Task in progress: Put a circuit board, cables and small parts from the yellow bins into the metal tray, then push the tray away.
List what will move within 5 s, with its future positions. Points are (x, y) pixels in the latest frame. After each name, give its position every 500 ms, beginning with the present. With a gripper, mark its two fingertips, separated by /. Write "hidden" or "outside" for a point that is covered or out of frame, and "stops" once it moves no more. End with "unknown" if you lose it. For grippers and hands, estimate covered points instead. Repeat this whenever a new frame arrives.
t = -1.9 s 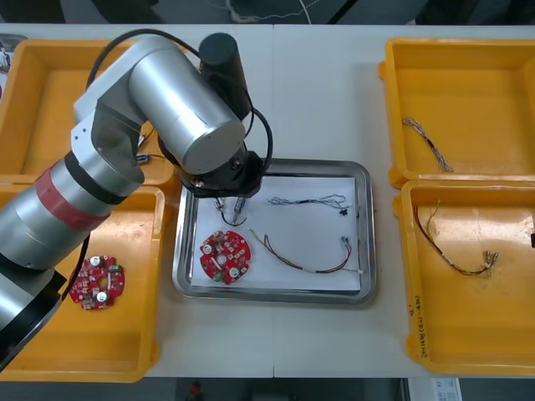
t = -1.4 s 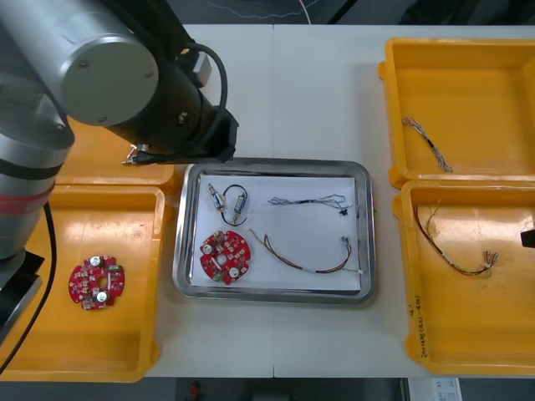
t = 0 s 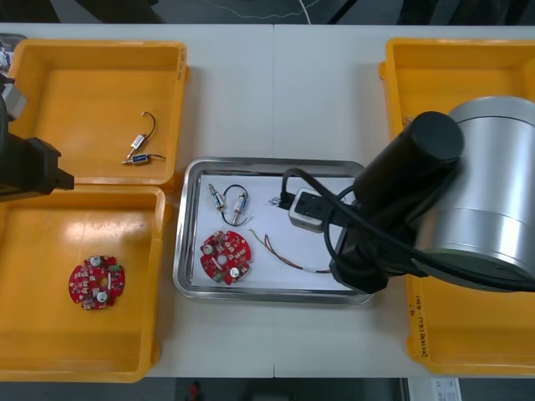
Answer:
metal tray: (275, 230) (275, 230) (275, 230) (275, 230) (275, 230) (275, 229) (273, 223) (273, 213) (275, 198) (277, 172) (280, 145)
robot's left gripper: (69, 186)/(38, 191) (40, 195)/(7, 202) (39, 203)/(5, 208) (42, 206)/(9, 209) stops
robot's right gripper: (339, 268)/(350, 238) (276, 282)/(279, 250) (276, 304)/(274, 274) (273, 302)/(272, 272) (280, 306)/(279, 277) (281, 302)/(280, 273) (279, 292)/(279, 282) (280, 283)/(280, 274) (284, 266)/(284, 258) (286, 236)/(286, 229) (289, 202)/(290, 196)

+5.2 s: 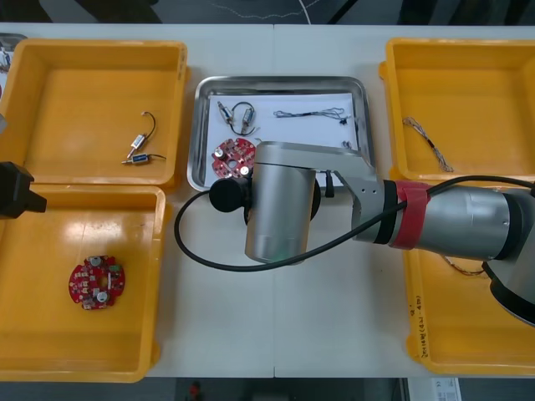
metal tray: (281, 134) (279, 115) (279, 95) (280, 81) (281, 76) stops
robot's right gripper: (288, 192)/(288, 185) (283, 168)/(284, 162) (283, 151)/(283, 145) (286, 133)/(286, 128) (286, 127)/(287, 121) (283, 136)/(288, 111) (272, 164)/(279, 137) (300, 185)/(318, 158) (395, 191)/(419, 173) (489, 210)/(521, 203) (525, 223)/outside

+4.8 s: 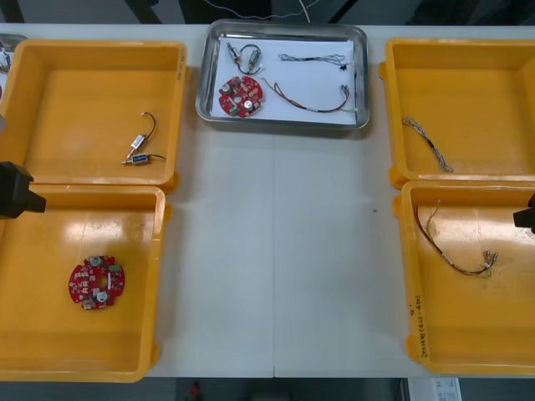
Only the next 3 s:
robot's right gripper: (516, 221)/outside (527, 209)/outside (529, 195)/outside stops

